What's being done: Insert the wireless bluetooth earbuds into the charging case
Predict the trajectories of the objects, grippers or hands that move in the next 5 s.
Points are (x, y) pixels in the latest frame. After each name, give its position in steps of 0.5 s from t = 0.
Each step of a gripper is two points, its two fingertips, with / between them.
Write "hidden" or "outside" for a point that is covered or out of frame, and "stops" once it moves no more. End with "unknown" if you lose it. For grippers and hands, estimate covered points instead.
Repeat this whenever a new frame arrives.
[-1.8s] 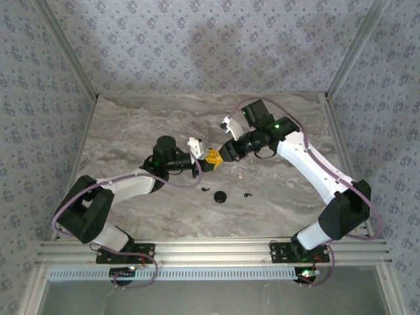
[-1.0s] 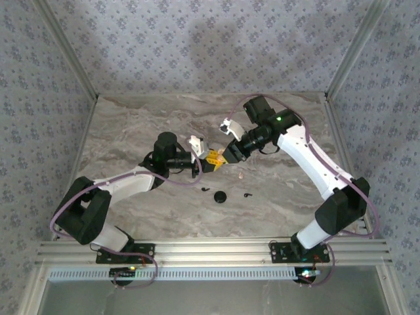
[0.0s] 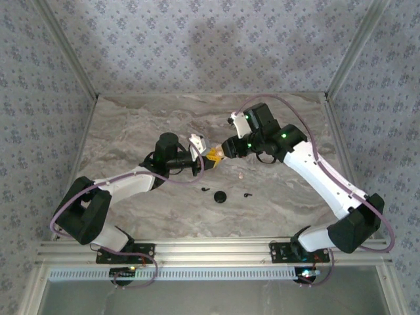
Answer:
pink charging case: (220, 152) (221, 151) (221, 150) (221, 149) (213, 155) (209, 156) (206, 155) stops
pink earbud: (220, 154) hidden (220, 153) (220, 152) (212, 157) (208, 158) (205, 157) stops
robot's left gripper: (219, 155)/(220, 158) (219, 154)/(220, 158) (219, 154)/(220, 158) (219, 153)/(220, 156) (209, 161)/(211, 164) (202, 160)/(203, 163) stops
robot's right gripper: (224, 149)/(233, 146) (220, 152)/(228, 149) (224, 155)/(229, 154) (231, 154)/(238, 152) (247, 174)/(256, 175) (234, 169)/(242, 168) (232, 174)/(239, 172) (238, 175)/(246, 173) (233, 168)/(241, 166) (234, 172)/(241, 170) (233, 175)/(239, 174)

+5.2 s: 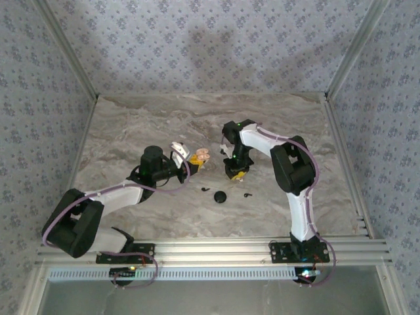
pink charging case: (203, 154) (203, 154) (204, 155) (203, 154) (202, 154) (202, 154) (202, 154) (205, 156) (215, 156) (221, 157) (221, 155)
pink earbud: (201, 157) (201, 157) (203, 157) (202, 157) (201, 157) (201, 157) (201, 157) (203, 158) (213, 157) (219, 160) (219, 157)
robot's left gripper: (200, 159)/(202, 162) (200, 159)/(202, 162) (201, 160)/(202, 163) (200, 159)/(202, 162) (199, 159)/(201, 162) (199, 159)/(201, 162) (199, 159)/(201, 162) (200, 160)/(201, 162) (211, 160)/(212, 163) (217, 161)/(219, 165) (217, 159)/(219, 162)
robot's right gripper: (232, 179)/(238, 177) (232, 179)/(241, 177) (235, 183)/(244, 184) (234, 182)/(243, 183) (233, 174)/(241, 176) (237, 175)/(244, 176) (236, 177)/(241, 177) (237, 176)/(241, 176) (236, 151)/(239, 151) (233, 149)/(237, 148) (229, 151)/(232, 150)

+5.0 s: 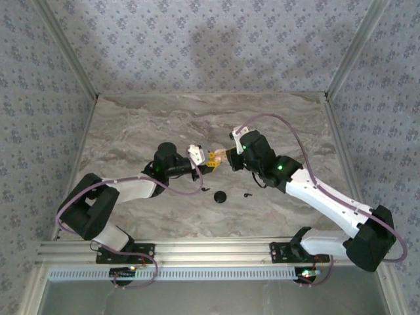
pink charging case: (221, 155) (221, 153) (220, 152) (220, 152) (219, 152) (217, 151) (215, 149) (213, 147) (212, 144) stops
pink earbud: (219, 157) (219, 156) (218, 155) (218, 155) (217, 155) (216, 153) (214, 152) (211, 151) (210, 148) hidden hidden
robot's left gripper: (217, 159)/(219, 162) (217, 156)/(219, 160) (217, 155)/(219, 159) (217, 155)/(218, 158) (216, 155)/(217, 159) (214, 154)/(216, 157) (212, 154)/(214, 157) (210, 152)/(213, 155) (210, 150)/(212, 153) stops
robot's right gripper: (229, 151)/(232, 150) (228, 150)/(231, 149) (227, 148)/(230, 147) (227, 149)/(230, 148) (226, 149)/(229, 148) (224, 148)/(227, 148) (221, 149)/(225, 149) (216, 150)/(224, 149) (215, 148)/(226, 147) stops

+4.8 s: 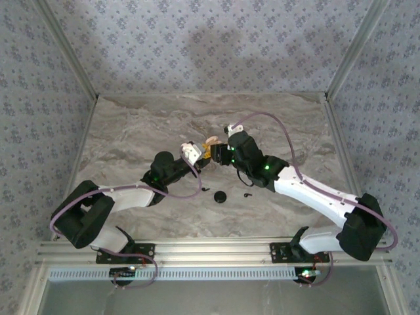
pink charging case: (213, 143) (213, 143) (213, 144) (214, 144) (212, 143) (212, 144) (214, 148) (216, 152) (219, 151) (227, 135) (242, 144)
robot's left gripper: (210, 148)/(212, 151) (210, 148)/(212, 151) (210, 149)/(213, 152) (210, 149)/(213, 152) (209, 148)/(212, 151) (209, 148)/(212, 151) (211, 151)/(213, 154) (217, 156)/(219, 160) (216, 155)/(217, 158) (222, 137)/(224, 139) (247, 146)/(250, 146)
robot's right gripper: (214, 147)/(225, 145) (214, 145)/(225, 144) (221, 137)/(230, 137) (224, 143)/(229, 145) (221, 141)/(223, 142) (218, 144)/(219, 144) (222, 142)/(229, 144) (217, 146)/(224, 145) (222, 149)/(227, 147) (258, 142)/(267, 146) (272, 148)/(281, 153)

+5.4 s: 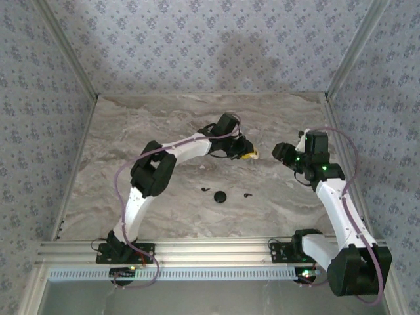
pink charging case: (253, 154) (254, 161) (253, 163) (251, 163) (251, 163) hidden hidden hidden hidden hidden hidden
robot's left gripper: (251, 155)/(254, 153) (252, 163)/(255, 161) (250, 165)/(255, 162) (237, 167)/(247, 162) (191, 165)/(205, 159) (163, 178)/(177, 172) (161, 180)/(175, 173) (160, 179)/(174, 172) (159, 178)/(173, 173) (175, 173)/(186, 182) (185, 175)/(193, 189)
robot's right gripper: (275, 150)/(284, 156) (273, 152)/(282, 157) (273, 152)/(281, 157) (269, 150)/(278, 156) (242, 172)/(255, 173) (227, 195)/(240, 190) (217, 197)/(231, 191) (214, 199)/(228, 193) (217, 198)/(227, 194) (207, 172)/(215, 171) (191, 171)/(198, 170)

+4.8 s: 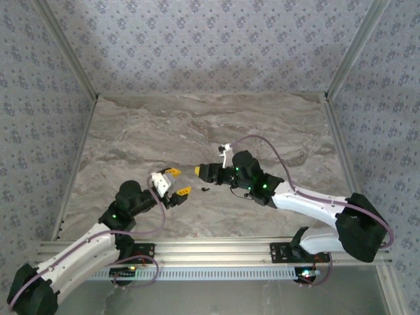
black round charging case: hidden hidden hidden (193, 174) (201, 176) (206, 182) (208, 186) (208, 188) (217, 189) (210, 195) (207, 198)
robot's left gripper: (181, 173)/(190, 187) (185, 172)/(193, 184) (186, 171)/(194, 182) (191, 175)/(194, 180) (200, 177)/(201, 180) (205, 182)/(205, 187) (207, 187)/(207, 191) (207, 189)/(207, 193) (204, 184)/(205, 201) (206, 194)/(205, 208) (206, 197)/(205, 206)
robot's right gripper: (197, 169)/(204, 169) (189, 173)/(195, 172) (186, 175)/(192, 173) (188, 175)/(197, 171) (212, 172)/(222, 160) (225, 188)/(228, 173) (215, 195)/(214, 181) (213, 192)/(213, 188) (222, 192)/(222, 188) (216, 198)/(216, 195) (211, 199)/(211, 196)

